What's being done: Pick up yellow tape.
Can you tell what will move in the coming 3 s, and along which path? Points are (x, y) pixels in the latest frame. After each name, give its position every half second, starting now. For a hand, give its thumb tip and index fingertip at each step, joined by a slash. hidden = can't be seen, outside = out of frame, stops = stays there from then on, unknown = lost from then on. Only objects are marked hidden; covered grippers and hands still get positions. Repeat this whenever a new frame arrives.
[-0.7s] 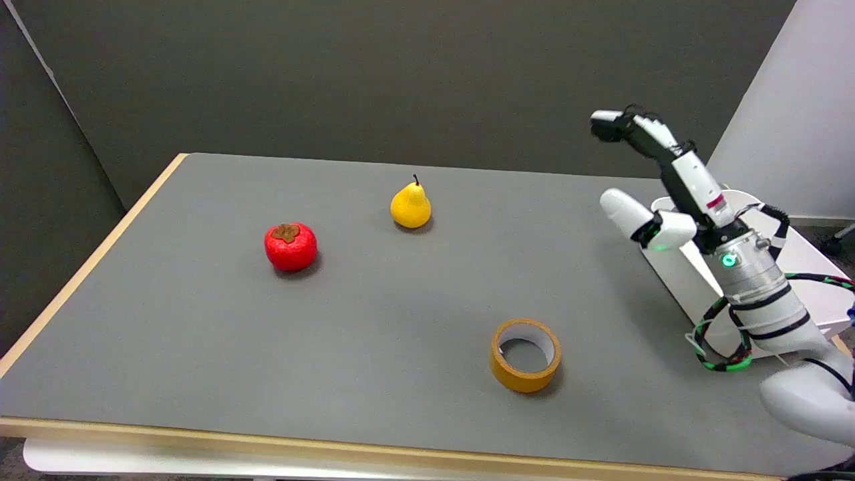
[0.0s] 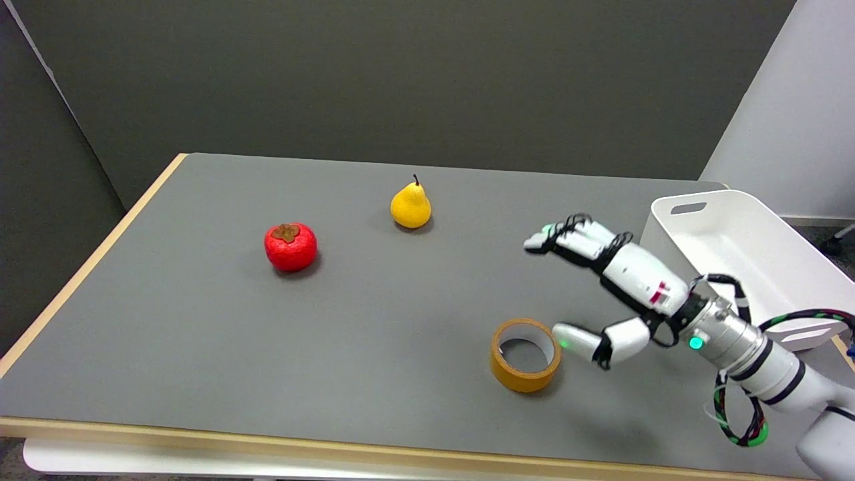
white robot hand: (556, 331)/(526, 247) (544, 367)/(517, 278) (535, 383)/(507, 289) (527, 398)/(496, 300) (524, 400)/(496, 312) (522, 398)/(498, 325) (529, 412)/(513, 323)

